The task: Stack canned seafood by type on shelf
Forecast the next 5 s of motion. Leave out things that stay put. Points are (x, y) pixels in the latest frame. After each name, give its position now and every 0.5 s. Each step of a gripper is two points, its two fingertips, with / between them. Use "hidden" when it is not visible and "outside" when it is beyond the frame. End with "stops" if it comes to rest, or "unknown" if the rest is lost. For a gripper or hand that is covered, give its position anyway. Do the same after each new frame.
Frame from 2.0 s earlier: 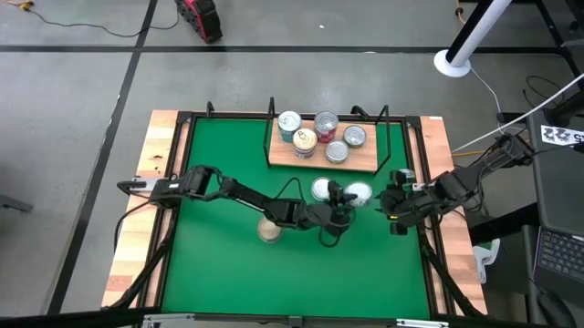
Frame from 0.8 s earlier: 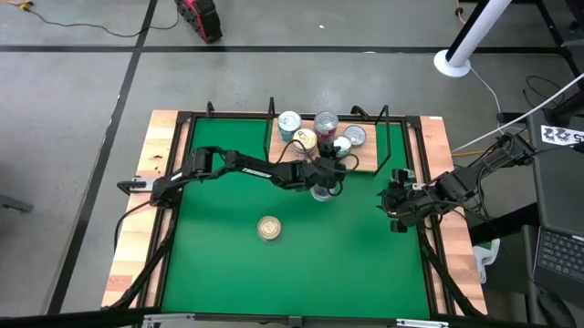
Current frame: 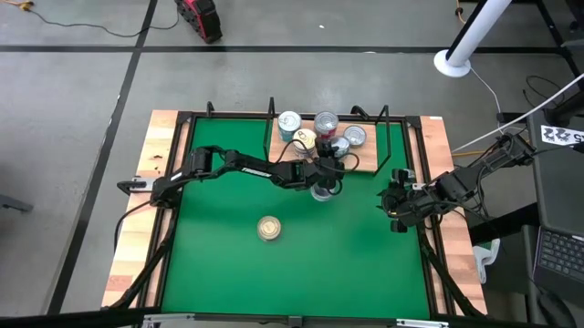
robot's left gripper: (339, 149)/(339, 156) (338, 148)/(339, 156) (338, 147)/(339, 158) (339, 147)/(338, 160) (340, 149)/(340, 162) (338, 148)/(339, 162) (339, 150)/(341, 164) (339, 151)/(340, 165) (344, 159)/(345, 174) (341, 165)/(341, 181) (321, 175)/(320, 190)

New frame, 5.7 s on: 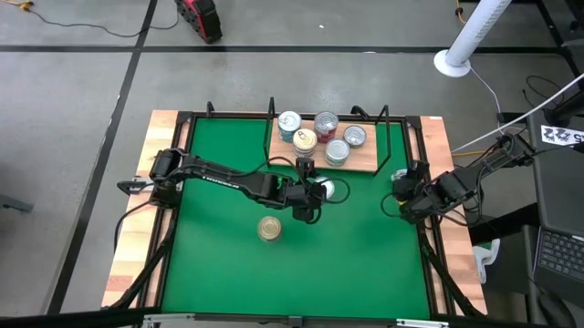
robot's right gripper: (397, 197)/(401, 178) (404, 188)/(409, 170) (403, 184)/(410, 167) (402, 186)/(409, 169) (401, 185)/(408, 168) (396, 182)/(398, 164) (404, 183)/(403, 165) (402, 182)/(400, 167) (404, 182)/(404, 168) (405, 181)/(405, 171) (408, 185)/(408, 177)

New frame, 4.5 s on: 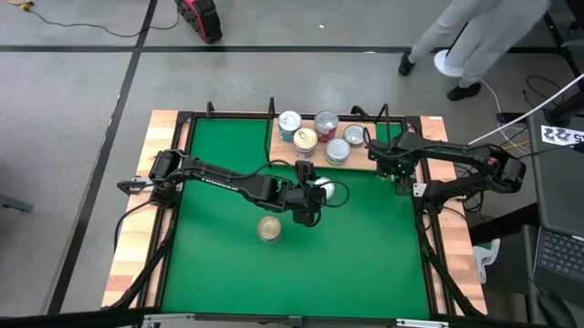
green-labelled can: (401, 179) (400, 179) (399, 179) (393, 172) (383, 159) (370, 144) (357, 130) (352, 113) (357, 117) (357, 126) (357, 134)
robot's right gripper: (405, 181)/(405, 171) (408, 185)/(408, 177) (410, 184)/(411, 177) (396, 173)/(397, 166) (390, 161)/(390, 153) (369, 154)/(368, 146) (363, 135)/(363, 128) (357, 112)/(358, 106) (360, 116)/(361, 111) (361, 126)/(362, 123) (361, 132)/(362, 128)

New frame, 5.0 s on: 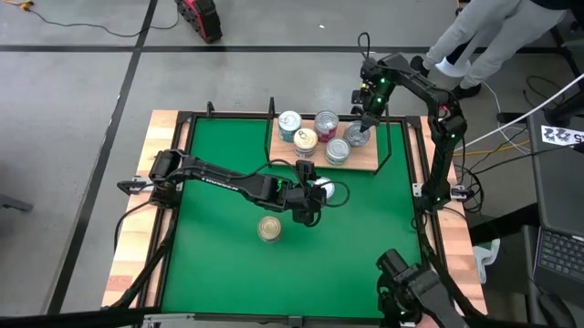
green-labelled can: (357, 134) (356, 134) (357, 131) (357, 128) (358, 126) stops
robot's right gripper: (361, 132)/(362, 128) (360, 133)/(361, 129) (361, 133)/(362, 129) (361, 132)/(362, 128) (363, 129)/(366, 121) (363, 129)/(365, 121) (361, 128)/(364, 120) (363, 124)/(367, 115) (362, 126)/(365, 117) (363, 126)/(365, 119) (363, 127)/(364, 121)

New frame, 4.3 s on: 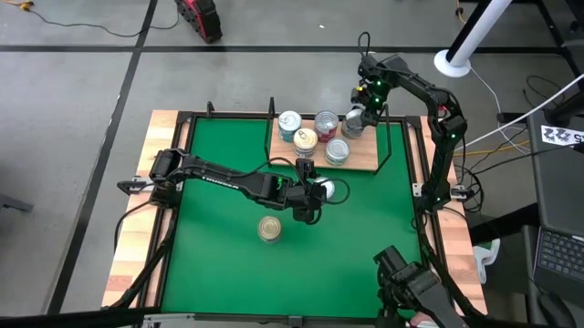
robot's left gripper: (320, 175)/(319, 191) (320, 175)/(320, 191) (320, 175)/(320, 191) (320, 175)/(320, 191) (320, 175)/(320, 191) (320, 177)/(320, 193) (320, 177)/(320, 193) (331, 169)/(331, 186) (347, 129)/(352, 144) (343, 119)/(349, 133) (344, 120)/(349, 135)
robot's right gripper: (363, 127)/(365, 118) (363, 125)/(364, 120) (364, 129)/(364, 124) (360, 132)/(360, 128) (360, 135)/(360, 130) (360, 134)/(360, 129) (362, 132)/(362, 127) (361, 131)/(362, 126) (359, 129)/(360, 124) stops

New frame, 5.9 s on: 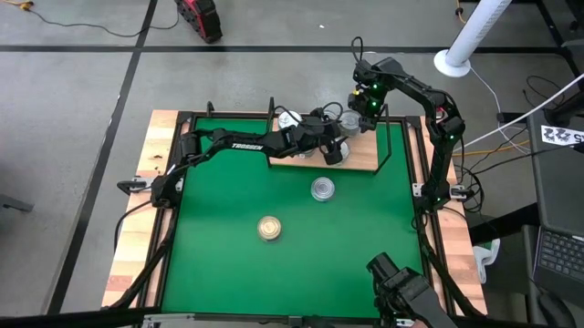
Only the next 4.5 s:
robot's left gripper: (342, 122)/(348, 137) (347, 131)/(351, 147) (346, 140)/(349, 156) (328, 165)/(326, 182) (286, 206)/(286, 223) (250, 224)/(254, 242) (241, 228)/(244, 239) (253, 226)/(254, 229) (258, 228)/(258, 229) (260, 230)/(260, 230)
robot's right gripper: (362, 133)/(365, 125) (364, 133)/(366, 124) (368, 127)/(371, 117) (359, 123)/(360, 114) (348, 171)/(341, 160) (346, 226)/(332, 214) (306, 235)/(304, 232) (288, 225)/(288, 225) (280, 227)/(280, 226) (282, 224)/(282, 224)

